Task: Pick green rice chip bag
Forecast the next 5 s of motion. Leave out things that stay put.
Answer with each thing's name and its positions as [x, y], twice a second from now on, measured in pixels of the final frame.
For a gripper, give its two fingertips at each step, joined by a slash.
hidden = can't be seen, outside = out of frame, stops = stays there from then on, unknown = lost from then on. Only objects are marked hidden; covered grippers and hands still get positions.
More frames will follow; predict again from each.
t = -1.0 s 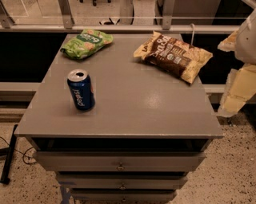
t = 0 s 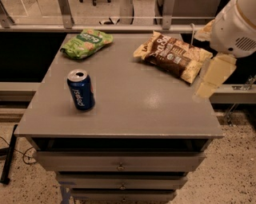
robot gripper: [195, 99]/[194, 37] [161, 81]/[163, 22] [144, 73]/[148, 15] [131, 68]/[137, 14] [110, 61]/[119, 14] [92, 60]/[105, 20] [80, 59]/[95, 23] [71, 59]/[88, 26] [70, 60]/[86, 31] [71, 56]/[81, 35] [78, 49]/[85, 33]

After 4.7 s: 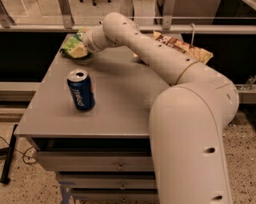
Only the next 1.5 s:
green rice chip bag: [82, 43] [90, 38] [97, 33] [102, 29]
robot gripper: [71, 55]/[80, 37] [81, 45]/[87, 31] [92, 36]/[95, 25] [99, 30]/[100, 22]

